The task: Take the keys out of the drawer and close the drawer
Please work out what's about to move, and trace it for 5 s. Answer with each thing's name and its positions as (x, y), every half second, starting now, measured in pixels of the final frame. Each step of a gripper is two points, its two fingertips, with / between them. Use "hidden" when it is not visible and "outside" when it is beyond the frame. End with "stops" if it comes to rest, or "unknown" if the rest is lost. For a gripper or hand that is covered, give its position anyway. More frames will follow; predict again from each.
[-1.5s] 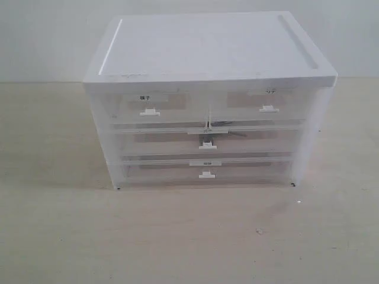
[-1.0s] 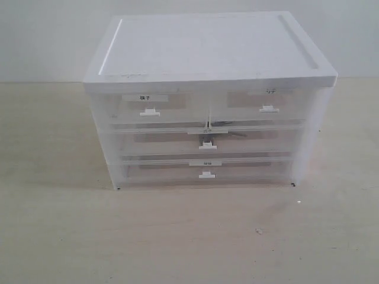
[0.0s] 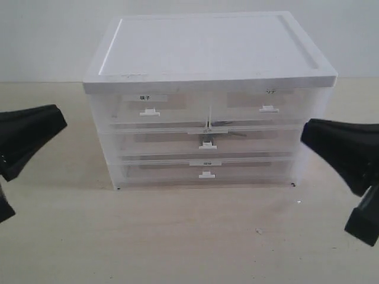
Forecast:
bunch of keys with blue fob: (218, 133) (218, 133) (218, 133) (218, 133) (218, 133) (218, 132) (217, 131) (217, 130) (218, 138) (220, 151) (221, 164)
wide clear plastic drawer: (206, 131) (206, 131) (206, 131) (206, 131) (206, 131) (206, 131) (205, 130) (205, 129) (206, 143) (206, 156) (208, 170)
white plastic drawer cabinet: (208, 99) (208, 99) (208, 99) (208, 99) (208, 99) (208, 99) (208, 98) (207, 98) (207, 99) (207, 102) (207, 109)
robot's left gripper: (57, 114)/(59, 116) (109, 141)/(111, 143) (114, 122)/(116, 123) (114, 122)/(116, 123) (113, 120)/(115, 122) (113, 121)/(115, 122) (113, 121)/(115, 122) (110, 119)/(112, 120) stops
robot's right gripper: (304, 131)/(304, 131) (244, 164)/(244, 164) (216, 167)/(222, 148) (205, 169)/(208, 150) (207, 167)/(210, 149) (204, 163)/(207, 145) (208, 149)/(208, 147) (206, 155)/(206, 154) (212, 172)/(212, 171) (199, 196)/(199, 195) (207, 209)/(207, 208)

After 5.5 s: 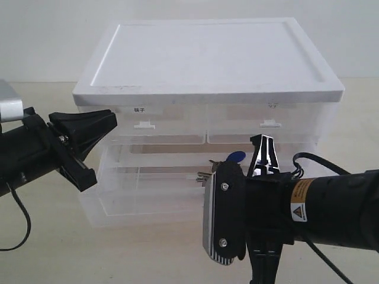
bunch of keys with blue fob: (223, 171) (220, 179) (220, 184) (221, 185) (223, 186) (223, 186) (223, 183) stops
wide clear plastic drawer: (210, 177) (207, 184) (207, 188) (208, 188) (209, 189) (209, 189) (209, 186) (210, 183) stops
white plastic drawer cabinet: (207, 111) (207, 111) (207, 111) (207, 111) (207, 111) (207, 110) (207, 107) (206, 105) stops
robot's left gripper: (111, 118)/(113, 119) (123, 128)/(125, 129) (123, 128)/(125, 129) (123, 127)/(125, 129) (123, 127)/(125, 128) (123, 127)/(125, 128) (125, 128)/(126, 129) (125, 128)/(126, 129) (125, 128)/(126, 129) stops
robot's right gripper: (217, 216)/(217, 215) (206, 233)/(206, 232) (207, 242)/(207, 241) (217, 257)/(218, 226) (200, 240)/(211, 195) (205, 159)/(227, 126) (248, 146)/(273, 127) (215, 147)/(237, 129) (199, 177)/(218, 152) (210, 180)/(229, 156) (202, 181)/(222, 160)

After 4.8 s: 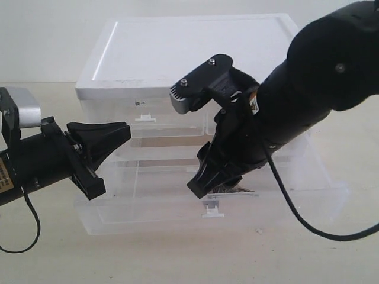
bunch of keys with blue fob: (223, 180) (224, 181) (224, 181) (223, 183) (227, 167) (242, 129) (249, 106) (251, 102) (248, 106) (244, 113) (231, 137)
wide clear plastic drawer: (210, 182) (210, 182) (210, 182) (210, 183) (210, 184) (210, 182) (210, 182) (209, 175) (206, 158) (205, 149) (205, 149)
robot's left gripper: (127, 130)/(128, 132) (127, 130)/(128, 132) (127, 130)/(128, 132) (127, 130)/(128, 132) (127, 131)/(129, 132) (142, 148)/(143, 150) (188, 240)/(188, 244) (190, 229)/(191, 232) (184, 185)/(186, 188) (190, 169)/(191, 171) (189, 186)/(190, 189)
robot's right gripper: (203, 178)/(223, 157) (204, 176)/(226, 153) (200, 189)/(224, 163) (202, 196)/(226, 171) (221, 182)/(225, 178) (234, 122)/(237, 118) (250, 89)/(254, 85) (252, 93)/(256, 89) (249, 95)/(253, 92) (246, 100)/(249, 96) (230, 123)/(234, 119)

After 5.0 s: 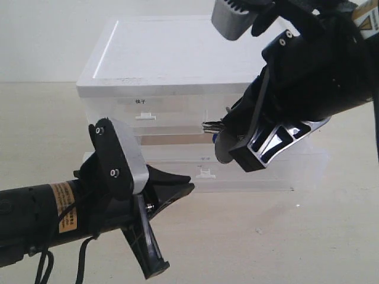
bunch of keys with blue fob: (231, 137) (232, 151) (233, 166) (213, 178) (205, 209) (208, 218) (211, 218) stops
wide clear plastic drawer: (205, 149) (205, 149) (205, 149) (205, 149) (205, 149) (205, 147) (205, 144) (204, 137) (204, 133) stops
robot's left gripper: (189, 186)/(190, 189) (172, 169)/(174, 171) (177, 164)/(179, 167) (106, 104)/(109, 106) (106, 104)/(109, 106) (140, 151)/(142, 153) (182, 187)/(184, 189) (184, 146)/(186, 148) (174, 145)/(175, 147) (111, 74)/(113, 76) outside
robot's right gripper: (230, 123)/(234, 119) (230, 124)/(234, 120) (233, 150)/(236, 145) (203, 188)/(205, 184) (192, 179)/(199, 160) (192, 146)/(203, 125) (230, 62)/(235, 55) (235, 64)/(235, 63) (235, 69)/(235, 69) (269, 30)/(269, 30) outside

